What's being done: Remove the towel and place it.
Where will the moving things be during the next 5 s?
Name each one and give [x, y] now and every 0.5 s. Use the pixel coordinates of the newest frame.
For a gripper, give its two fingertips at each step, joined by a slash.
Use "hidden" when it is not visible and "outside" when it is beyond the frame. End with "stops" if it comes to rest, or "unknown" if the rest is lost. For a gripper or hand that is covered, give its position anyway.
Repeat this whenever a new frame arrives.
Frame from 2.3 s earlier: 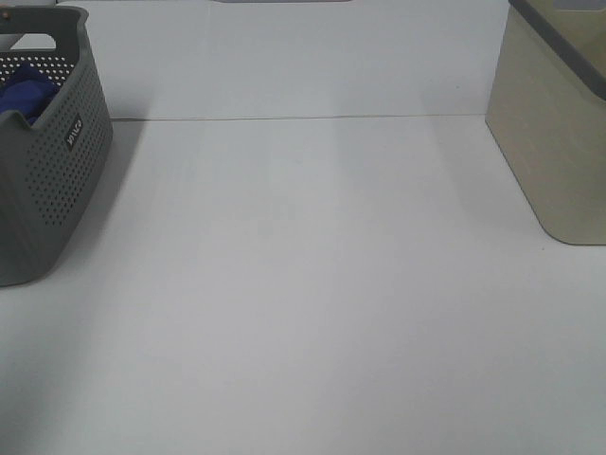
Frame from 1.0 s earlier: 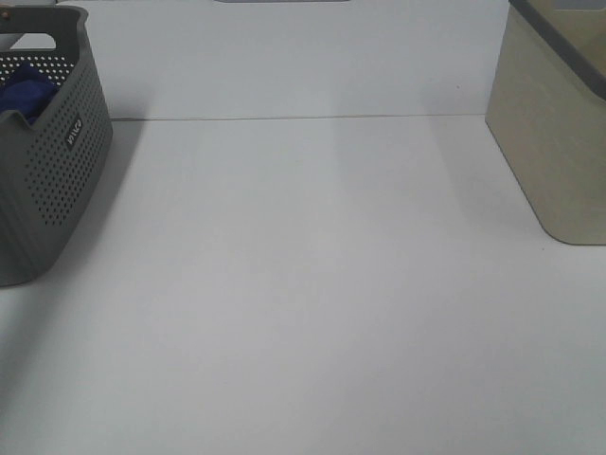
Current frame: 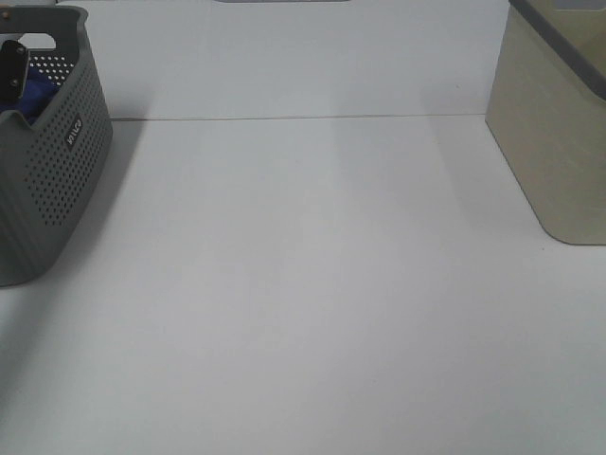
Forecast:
blue towel: [21, 99] [21, 99] [21, 99] [20, 97] [18, 90] [36, 86] [77, 84] [117, 82] [139, 79] [129, 82] [139, 91]
right gripper: outside outside outside outside outside outside outside [403, 146]/[415, 100] [344, 126]/[353, 92] [245, 110]/[249, 75] [192, 159]/[207, 119]

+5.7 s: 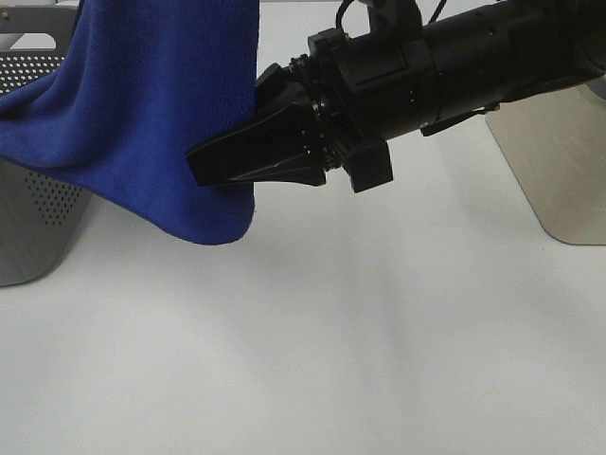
blue towel: [153, 110] [152, 109] [153, 90] [193, 56] [151, 60] [323, 78] [312, 93] [318, 92] [306, 80] [297, 73] [299, 71]
right gripper: [190, 167]/[205, 133] [193, 157]/[197, 148] [216, 123]/[219, 115] [311, 37]/[314, 31] outside outside outside outside outside outside outside

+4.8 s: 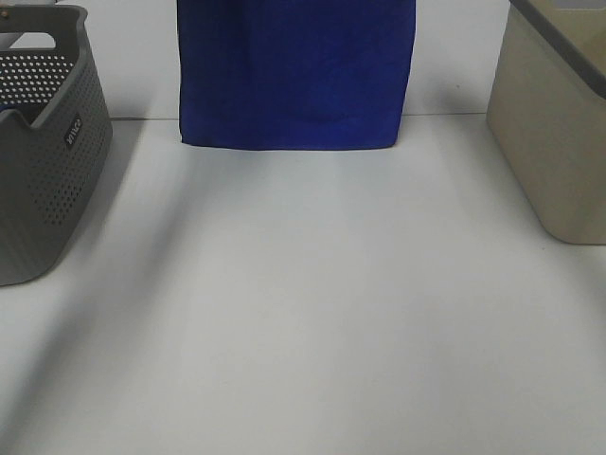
blue towel: [295, 71] [303, 72] [300, 71] [307, 79] [333, 96] [340, 115] [317, 149] [314, 218] [310, 287] [306, 326] [301, 328]

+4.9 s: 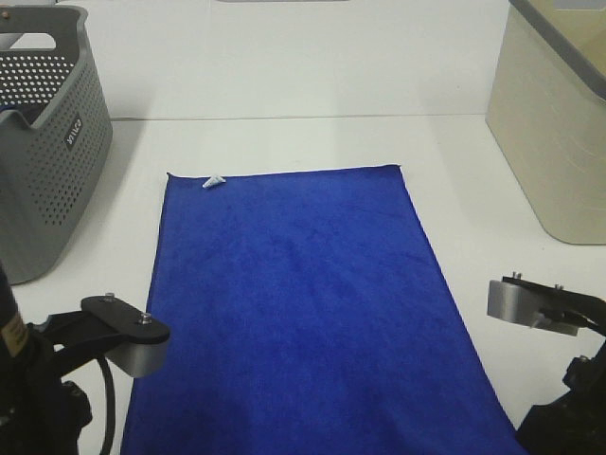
left gripper: outside outside outside outside [120, 286]/[193, 313] [125, 176]/[192, 184] [143, 163]/[202, 172] [133, 181]/[190, 186] [134, 191]/[191, 195] [138, 199]/[194, 202] [168, 199]/[221, 198]
right gripper: outside outside outside outside [473, 316]/[531, 312] [445, 174]/[501, 176] [412, 147]/[467, 148] [402, 170]/[453, 170] [393, 178]/[442, 179] [384, 182]/[431, 185] [356, 184]/[403, 184]

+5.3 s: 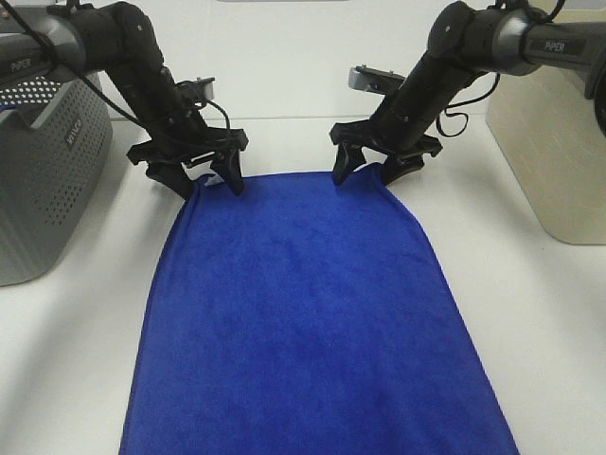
blue towel: [303, 328] [305, 328] [306, 325] [306, 315] [308, 288] [305, 277] [305, 280] [305, 286] [305, 289] [304, 291] [303, 294]
left gripper: [187, 197]/[238, 193] [206, 195]/[228, 194] [218, 186]/[224, 187] [224, 159]/[230, 158] [238, 97]/[243, 92] [240, 83]/[246, 78] [242, 95]/[248, 89] [244, 109]/[249, 103] [244, 113]/[249, 108] [238, 112]/[247, 106] [228, 107]/[244, 101]
right gripper: [338, 184]/[385, 183] [355, 183]/[376, 182] [367, 176]/[372, 175] [366, 148]/[372, 149] [342, 71]/[347, 76] [338, 58]/[343, 65] [338, 70]/[342, 77] [337, 87]/[341, 93] [336, 98]/[340, 105] [341, 99]/[346, 108] [353, 98]/[360, 113]

